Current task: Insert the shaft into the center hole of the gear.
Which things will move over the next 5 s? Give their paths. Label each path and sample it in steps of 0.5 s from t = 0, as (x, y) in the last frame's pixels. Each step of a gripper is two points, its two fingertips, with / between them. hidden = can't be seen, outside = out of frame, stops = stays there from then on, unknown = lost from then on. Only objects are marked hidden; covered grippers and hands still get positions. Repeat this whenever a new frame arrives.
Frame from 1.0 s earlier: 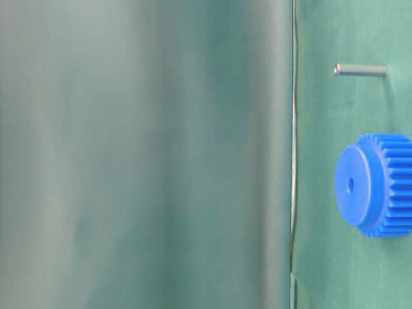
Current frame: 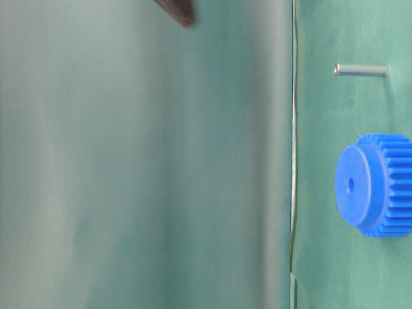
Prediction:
silver metal shaft: (361, 70) (361, 70) (353, 72) (333, 76) (312, 80) (298, 98) (293, 135) (289, 173) (293, 193) (309, 186) (323, 179)
black robot gripper: (193, 24)/(187, 26) (292, 49)/(271, 54) (344, 68)/(317, 74) (317, 75)/(300, 77) (291, 82)/(283, 81) (274, 101)/(271, 98) (269, 139)/(267, 136) (264, 177)/(263, 173) (268, 198)/(267, 193) (285, 192)/(283, 188) (301, 186)/(298, 183)

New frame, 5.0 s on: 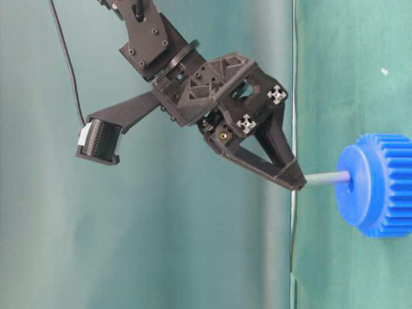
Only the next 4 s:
silver metal shaft: (324, 179) (317, 185) (332, 187) (353, 185) (363, 185) (366, 185) stops
black robot gripper: (301, 186)/(298, 182) (295, 192)/(293, 187) (310, 194)/(308, 189) (332, 191)/(329, 186) (344, 190)/(341, 186) (352, 189)/(341, 186) (321, 169)/(305, 167) (257, 130)/(243, 132) (201, 96)/(187, 100)

